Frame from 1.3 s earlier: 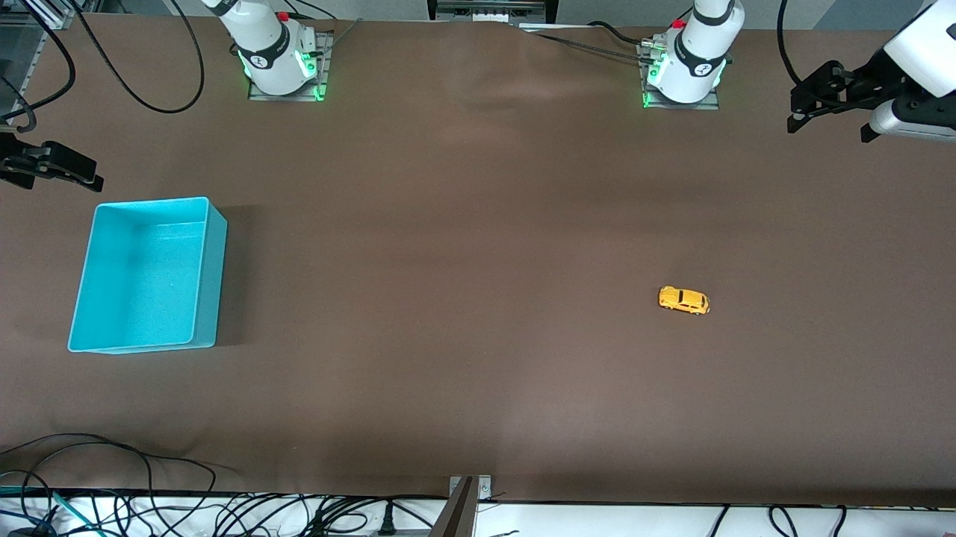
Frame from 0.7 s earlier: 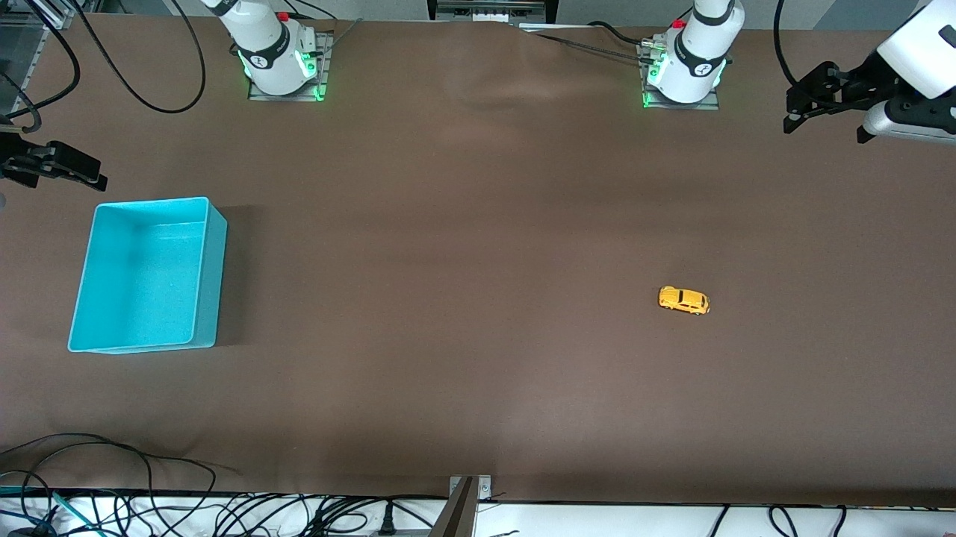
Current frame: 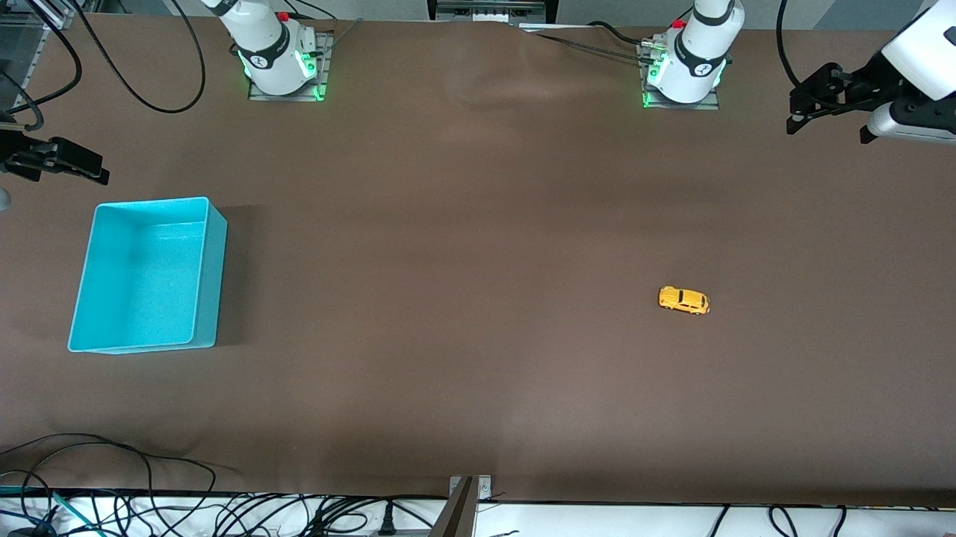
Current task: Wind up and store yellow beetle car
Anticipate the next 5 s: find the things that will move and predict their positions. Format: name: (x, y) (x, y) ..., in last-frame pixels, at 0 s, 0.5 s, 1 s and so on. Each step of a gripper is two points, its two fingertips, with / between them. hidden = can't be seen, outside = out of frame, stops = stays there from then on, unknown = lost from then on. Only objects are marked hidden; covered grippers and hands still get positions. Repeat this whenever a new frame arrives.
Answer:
robot's left gripper: (792, 127)/(859, 135) (793, 126)/(860, 135) (794, 127)/(861, 135) (794, 127)/(862, 135) (795, 127)/(862, 135) (795, 127)/(862, 135) (795, 127)/(862, 135) (795, 127)/(863, 135) (802, 143)/(867, 165) (790, 194)/(839, 237) (746, 236)/(772, 280)

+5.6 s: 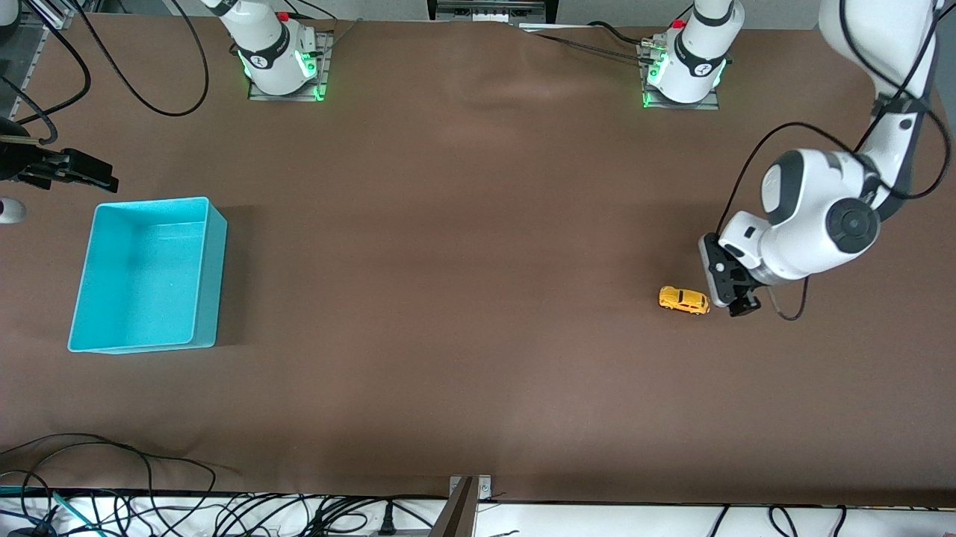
yellow toy beetle car: (684, 300) (684, 300) (684, 300) (684, 300) (684, 300) (686, 298) (689, 298) (708, 298) (744, 295) (766, 294) (766, 294)
robot's left gripper: (708, 262)/(719, 303) (691, 276)/(696, 315) (685, 274)/(686, 312) (684, 278)/(685, 312) (682, 291)/(683, 309) (684, 288)/(686, 306) (684, 288)/(686, 306) (711, 289)/(713, 307) (762, 286)/(765, 304) stops

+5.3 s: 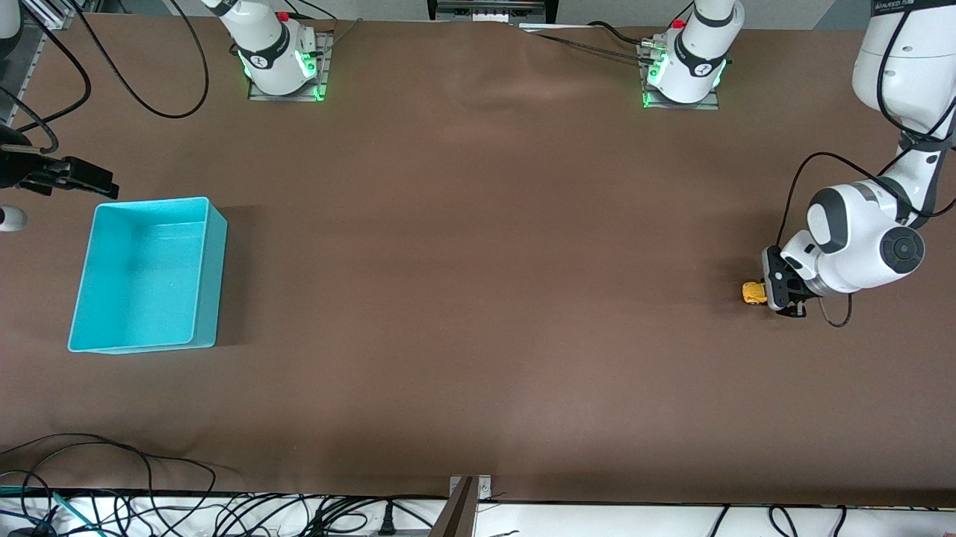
yellow toy beetle car: (766, 294) (727, 295) (573, 299) (372, 309) (265, 318) (249, 321) stops
robot's left gripper: (765, 281)/(768, 303) (772, 281)/(776, 320) (771, 287)/(777, 328) (787, 272)/(799, 317) (818, 258)/(841, 304) (823, 248)/(861, 292) (806, 207)/(866, 235) (797, 162)/(858, 176) (803, 150)/(868, 161) (808, 151)/(874, 161) (816, 148)/(884, 157)
robot's right gripper: (53, 190)/(113, 193) (54, 190)/(114, 193) (54, 190)/(115, 193) (54, 190)/(115, 193) (55, 191)/(115, 194) (70, 204)/(127, 212) (119, 233)/(165, 257) (161, 257)/(200, 286) (180, 280)/(213, 310) (191, 290)/(224, 320) (211, 308)/(242, 335)

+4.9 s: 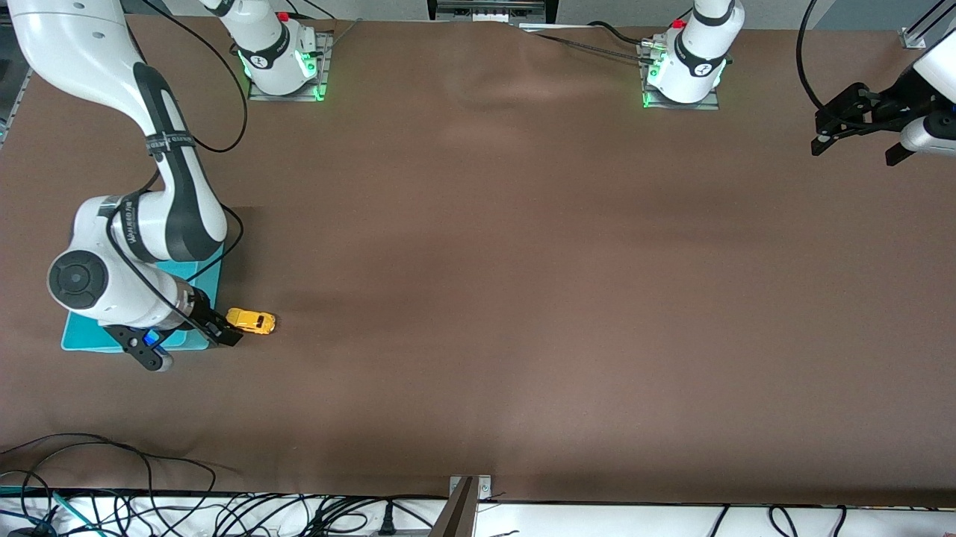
yellow toy beetle car: (249, 321) (249, 321) (249, 321) (249, 321) (249, 321) (249, 321) (251, 320) (256, 317) (241, 309) (212, 297) (183, 285)
robot's left gripper: (816, 148)/(884, 158) (799, 142)/(866, 154) (799, 140)/(866, 151) (804, 140)/(872, 151) stops
robot's right gripper: (206, 305)/(238, 333) (223, 310)/(250, 338) (237, 307)/(256, 339) (233, 308)/(252, 341) (231, 309)/(250, 341) (233, 308)/(252, 340) (235, 307)/(254, 340) (240, 317)/(251, 333) (234, 318)/(247, 333) (213, 309)/(229, 324) (181, 298)/(200, 311)

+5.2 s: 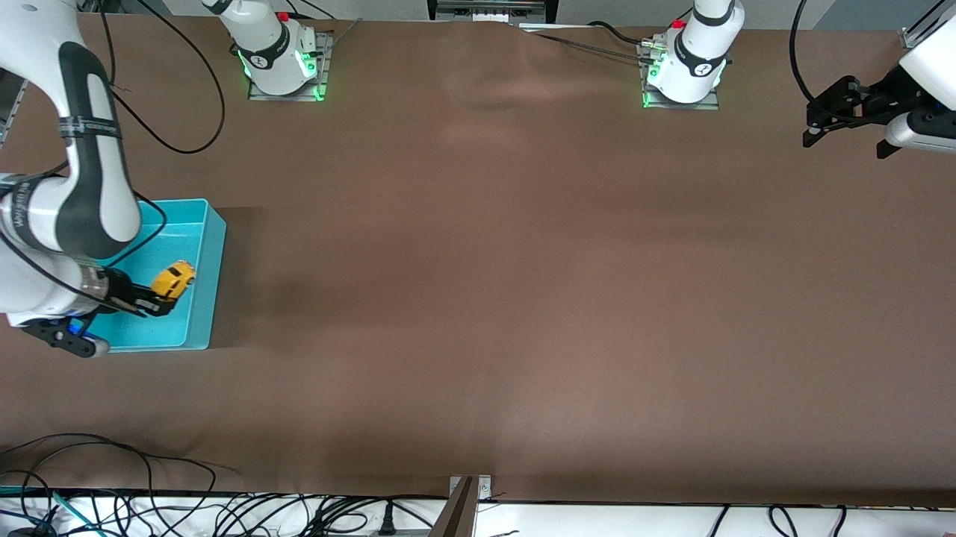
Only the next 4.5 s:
yellow toy beetle car: (172, 280) (162, 276) (154, 274) (152, 280) (162, 282) stops
robot's right gripper: (152, 294)/(173, 303) (134, 284)/(156, 288) (140, 289)/(163, 288) (141, 294)/(163, 292) (151, 294)/(172, 293) (136, 296)/(177, 293) (97, 287)/(144, 284) (69, 269)/(119, 265) (47, 224)/(103, 223) (41, 202)/(98, 200)

